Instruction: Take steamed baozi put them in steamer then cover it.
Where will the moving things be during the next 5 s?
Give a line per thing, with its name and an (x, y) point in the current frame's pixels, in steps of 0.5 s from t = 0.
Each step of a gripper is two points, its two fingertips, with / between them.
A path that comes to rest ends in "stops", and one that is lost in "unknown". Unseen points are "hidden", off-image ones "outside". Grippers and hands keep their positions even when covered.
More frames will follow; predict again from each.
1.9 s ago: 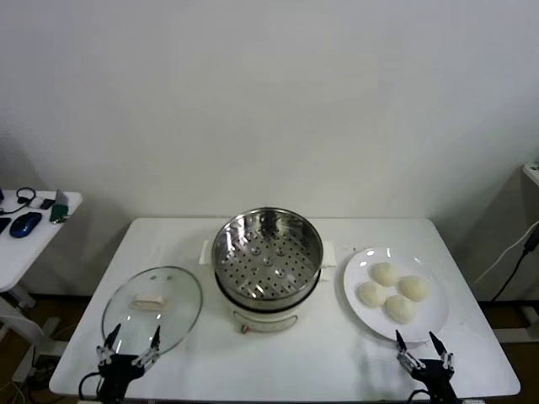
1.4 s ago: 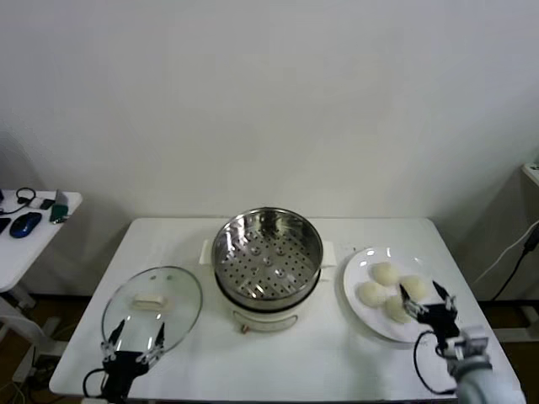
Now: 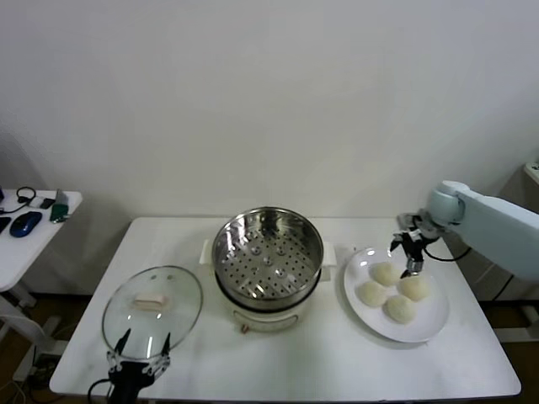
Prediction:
white baozi: (385, 274) (385, 274) (384, 269) (371, 235) (307, 213) (274, 228) (269, 234) (268, 236) stops
robot's left gripper: (133, 326)/(171, 330) (134, 330)/(172, 334) (136, 331)/(174, 334) (140, 330)/(178, 334) (142, 327)/(180, 332) (146, 329)/(184, 335) (147, 329)/(185, 334) (147, 330)/(185, 335) (145, 327)/(183, 333) (144, 327)/(183, 332) (146, 332)/(184, 337)
robot's right gripper: (394, 252)/(404, 279) (389, 262)/(397, 285) (387, 262)/(393, 281) (363, 214)/(374, 234) (285, 203)/(308, 218) (262, 228)/(286, 236) (260, 233)/(284, 240) (267, 212)/(296, 226) (343, 207)/(359, 235) (372, 257)/(379, 287) (377, 275)/(382, 304)

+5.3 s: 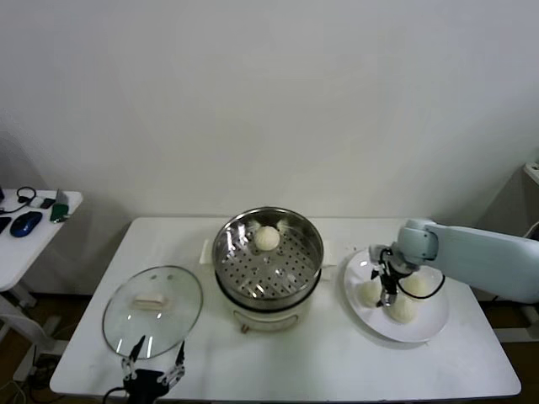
white baozi: (371, 293) (368, 264) (364, 235) (300, 212) (247, 242) (245, 249) (243, 256) stops
robot's left gripper: (148, 332)/(186, 337) (149, 332)/(187, 337) (151, 328)/(190, 333) (149, 323)/(187, 329) stops
robot's right gripper: (377, 281)/(381, 307) (376, 278)/(379, 300) (360, 211)/(364, 234) (278, 205)/(284, 230) (249, 235)/(256, 259) (244, 246)/(251, 271) (265, 226)/(275, 256) (368, 237)/(379, 267) (400, 280)/(411, 311) (402, 292)/(412, 322) (400, 297)/(407, 321)

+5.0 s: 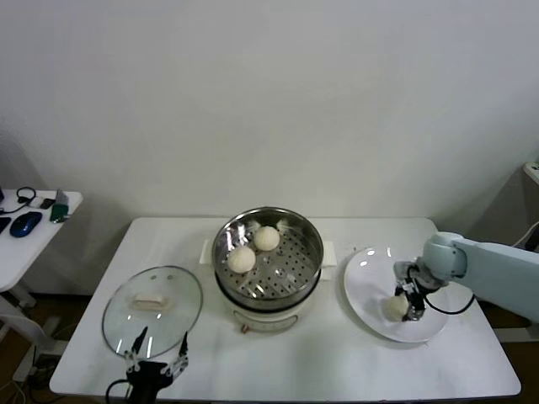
white baozi: (398, 307) (351, 279) (304, 252) (275, 268) (267, 280) stops
white baozi: hidden hidden (414, 288) (414, 288) (414, 288) (414, 288) (414, 288) (414, 288) (413, 288) (413, 287) (397, 249)
robot's right gripper: (400, 297)/(407, 321) (378, 243)/(390, 265) (292, 218)/(317, 232) (264, 268)/(291, 273) (253, 280)/(282, 284) (273, 254)/(307, 263) (378, 209)/(401, 236) (420, 252)/(434, 281) (420, 270)/(430, 298) (419, 277)/(426, 299) (400, 241)/(407, 262)

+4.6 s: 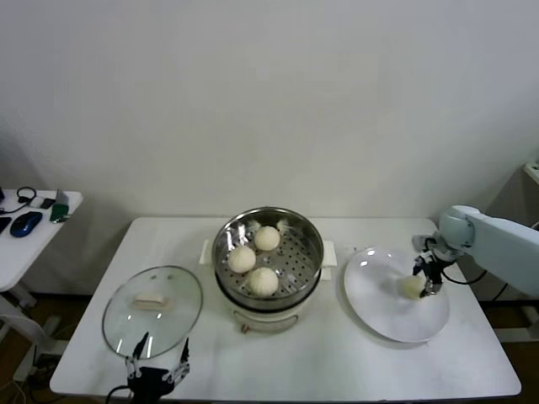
white baozi: (414, 287) (392, 240) (314, 212) (293, 252) (293, 255) stops
robot's left gripper: (151, 330)/(190, 335) (153, 326)/(192, 331) (151, 322)/(191, 328) (149, 322)/(189, 327) (150, 322)/(190, 327) (149, 319)/(189, 324) (148, 306)/(188, 311) (151, 290)/(190, 297) (143, 283)/(182, 293) (125, 280)/(158, 295) (135, 291)/(149, 307)
robot's right gripper: (419, 276)/(425, 297) (389, 225)/(397, 246) (314, 203)/(323, 228) (296, 242)/(305, 265) (297, 245)/(306, 269) (292, 225)/(299, 255) (300, 167)/(288, 196) (363, 159)/(338, 179) (408, 245)/(379, 253) (427, 300)/(395, 302) (427, 320)/(394, 320)

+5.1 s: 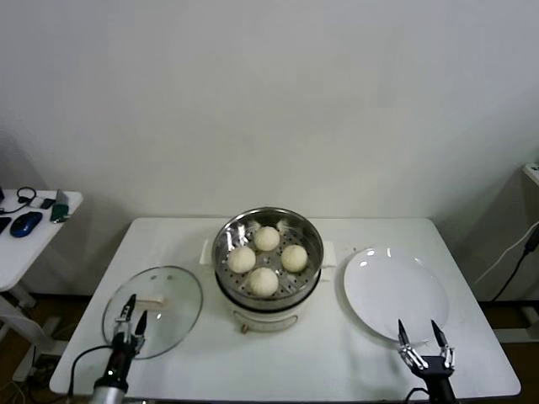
glass lid with white handle: (152, 312) (152, 312) (152, 312) (152, 312) (148, 308) (140, 276) (171, 242) (233, 237) (270, 240) (270, 250) (267, 253)
robot's left gripper: (137, 292)/(149, 308) (141, 287)/(148, 303) (145, 279)/(150, 293) (149, 285)/(151, 289) (148, 287)/(148, 289) (127, 247)/(128, 249) (157, 209)/(158, 211) (222, 202)/(223, 205) (266, 208)/(266, 210) (266, 217)/(266, 220) (262, 221)/(262, 224)
robot's right gripper: (428, 322)/(395, 322) (429, 332)/(395, 331) (431, 336)/(397, 335) (430, 336)/(396, 336) (430, 335)/(396, 335) (434, 336)/(398, 336) (428, 331)/(392, 332) (427, 327)/(392, 327) (434, 328)/(398, 328) stops

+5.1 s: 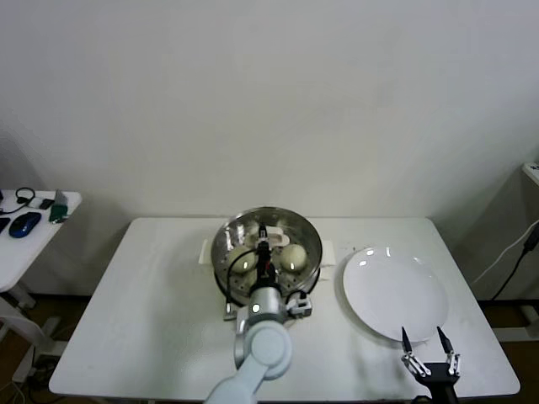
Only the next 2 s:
robot's left gripper: (262, 221)/(262, 223) (263, 220)/(264, 225) (260, 216)/(265, 236) (240, 217)/(263, 242) (159, 242)/(198, 253)
robot's right gripper: (434, 328)/(398, 329) (431, 328)/(396, 329) (430, 325)/(395, 325) (433, 321)/(398, 320) (431, 318)/(396, 317)

